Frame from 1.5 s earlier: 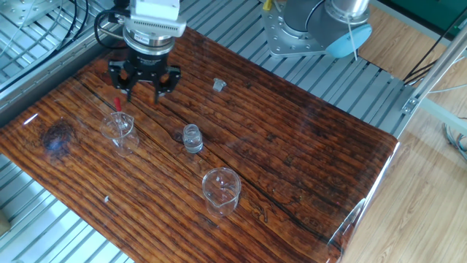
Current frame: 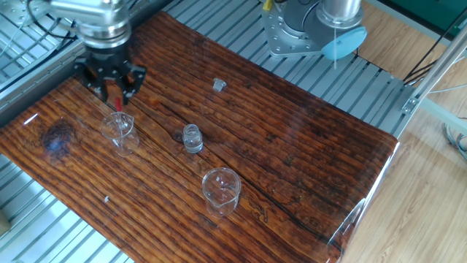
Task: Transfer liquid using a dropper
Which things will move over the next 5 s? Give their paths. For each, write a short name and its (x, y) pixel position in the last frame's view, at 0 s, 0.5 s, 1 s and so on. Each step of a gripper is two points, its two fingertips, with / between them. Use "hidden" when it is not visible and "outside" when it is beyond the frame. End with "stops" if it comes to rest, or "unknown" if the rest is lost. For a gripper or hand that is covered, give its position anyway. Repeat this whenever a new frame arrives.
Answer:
gripper: (128, 101)/(108, 99) (119, 110)/(101, 108) (122, 101)/(104, 100) (128, 97)/(110, 96) (128, 102)/(111, 101) (128, 104)/(110, 103) (126, 104)/(110, 103) stops

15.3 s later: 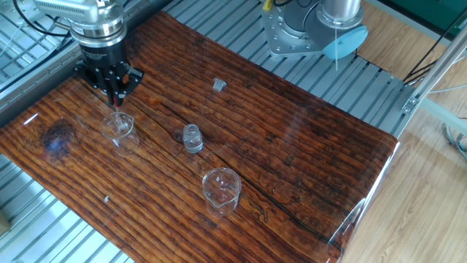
glass dropper with red bulb: (117, 118) (118, 118) (121, 118) (122, 119) (123, 119) (123, 119) (120, 116) (119, 111) (121, 108) stops
gripper: (122, 104)/(115, 102) (118, 103)/(118, 102) (122, 102)/(121, 102) (123, 103)/(122, 103) (123, 103)/(122, 103) (123, 104)/(122, 104) (120, 101)/(119, 100) (118, 95)/(117, 94) (123, 91)/(122, 91) stops

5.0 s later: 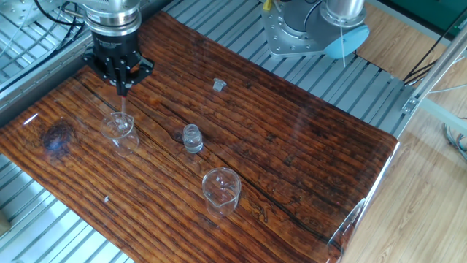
glass dropper with red bulb: (123, 110) (122, 108) (124, 101) (141, 93) (170, 96) (193, 125) (208, 146) (217, 156) (226, 159) (225, 163) (221, 170)
gripper: (125, 92)/(124, 92) (123, 91)/(122, 91) (126, 83)/(125, 83) (140, 72)/(138, 72) (172, 77)/(171, 76) (200, 97)/(199, 96) (208, 123)/(207, 123) (215, 137)/(214, 136) (226, 138)/(225, 138) (225, 146)/(225, 145) (220, 152)/(219, 152)

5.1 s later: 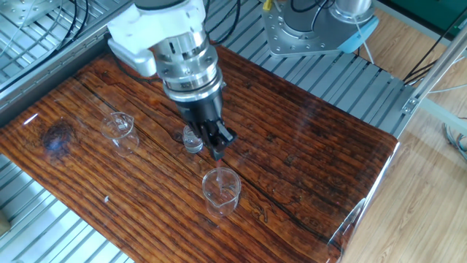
glass dropper with red bulb: (220, 172) (220, 177) (221, 182) (222, 185) (222, 188) (223, 190) (223, 191) (218, 189) (213, 187) (211, 185) (215, 186)
gripper: (219, 154)/(219, 154) (220, 162)/(219, 161) (221, 166)/(221, 166) (223, 169)/(223, 168) (225, 172)/(224, 172) (224, 175)/(223, 175) (225, 177)/(223, 176) (223, 177)/(222, 176) (213, 172)/(212, 171) (212, 171)/(209, 168) (222, 174)/(210, 166)

